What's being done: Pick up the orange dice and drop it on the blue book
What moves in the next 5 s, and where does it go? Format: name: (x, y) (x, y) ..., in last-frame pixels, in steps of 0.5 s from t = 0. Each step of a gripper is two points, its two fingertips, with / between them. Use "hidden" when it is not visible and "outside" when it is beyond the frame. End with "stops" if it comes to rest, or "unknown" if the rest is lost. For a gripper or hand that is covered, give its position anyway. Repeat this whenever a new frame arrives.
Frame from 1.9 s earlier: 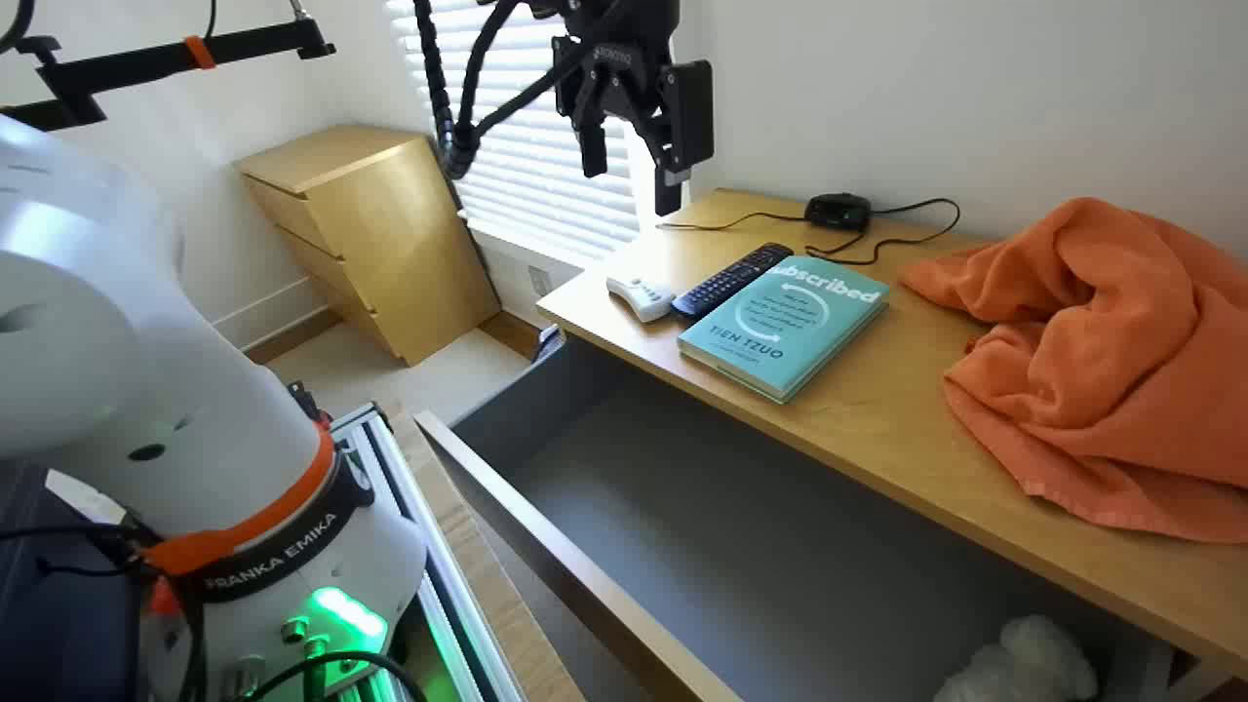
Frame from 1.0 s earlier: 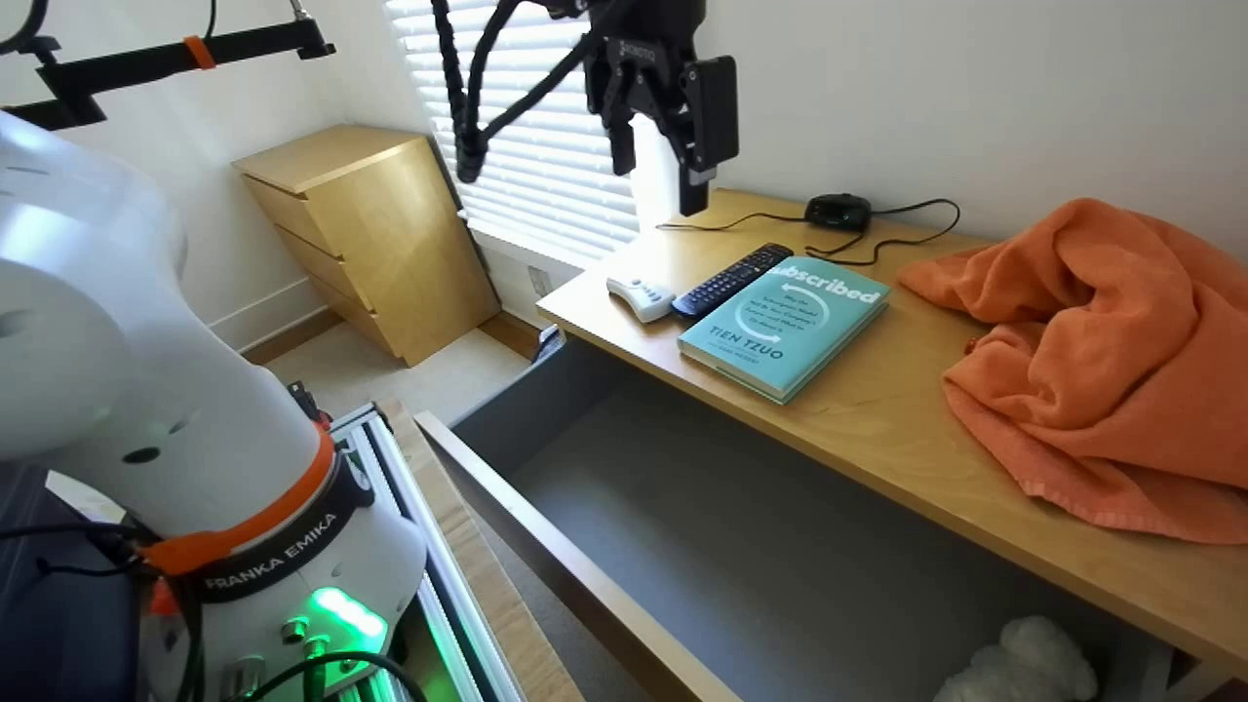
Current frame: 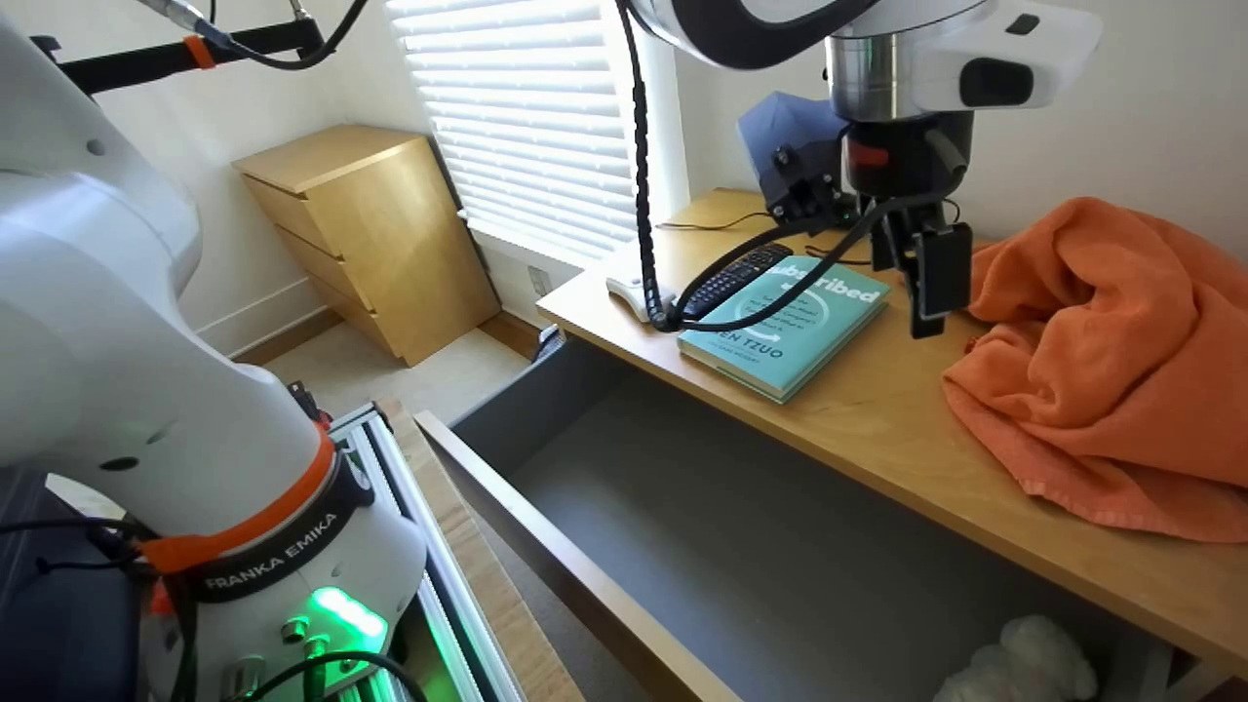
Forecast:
gripper: (927, 332)/(885, 272) (923, 323)/(894, 261) (945, 336)/(925, 281) (969, 348)/(951, 301) (976, 353)/(963, 315) (968, 353)/(959, 314) (971, 365)/(967, 335) (973, 355)/(972, 344) (963, 352)/(962, 341) (940, 351)/(938, 336) (957, 369)/(950, 326)

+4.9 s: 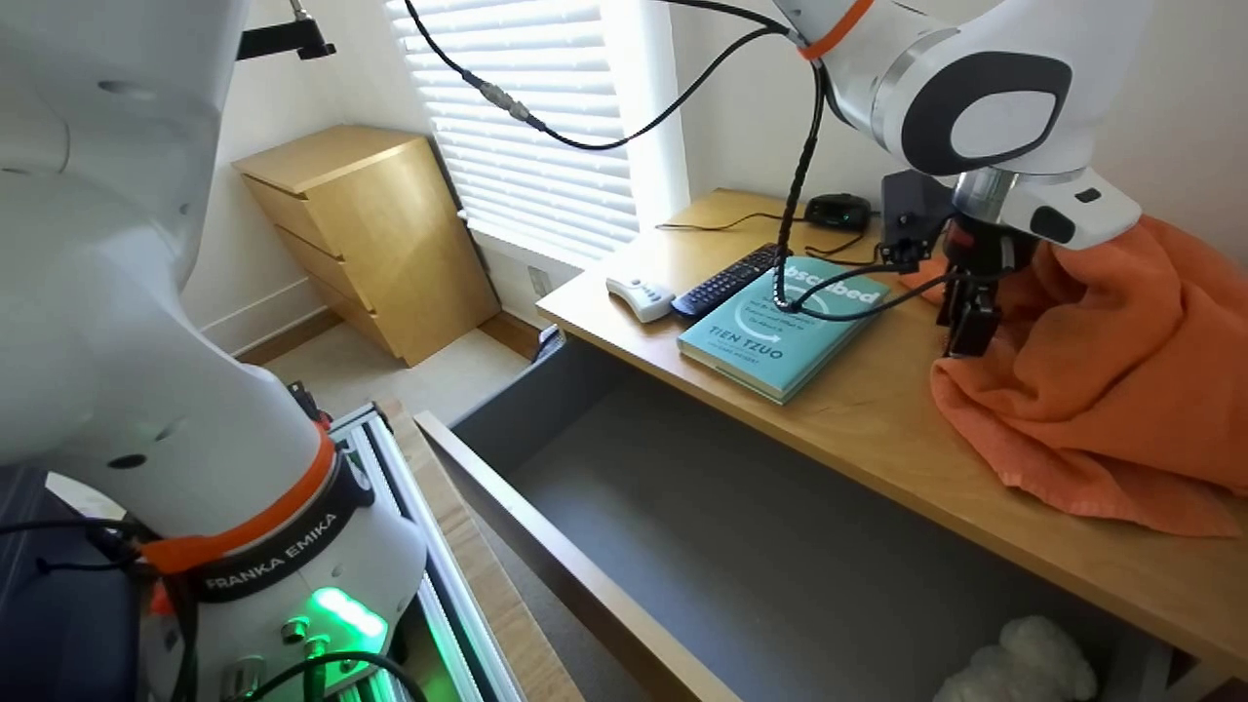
gripper: (952, 367)/(946, 328) (979, 370)/(967, 319) (938, 355)/(928, 308) (944, 359)/(932, 314) (948, 353)/(940, 324) (944, 344)/(941, 334) (936, 311)/(932, 301) (905, 274)/(902, 265) (839, 262)/(837, 253) (810, 227)/(807, 219) (804, 221)/(798, 208)

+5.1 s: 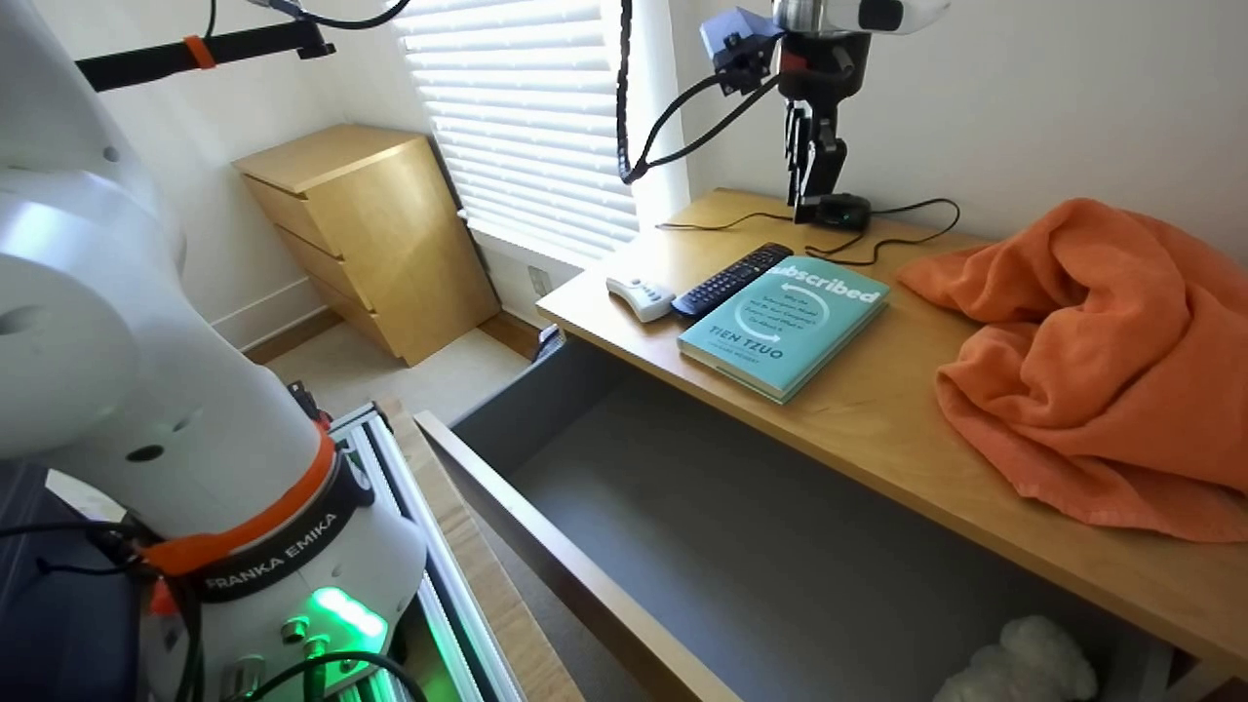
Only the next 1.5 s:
orange dice: (798, 207) (794, 291) stops

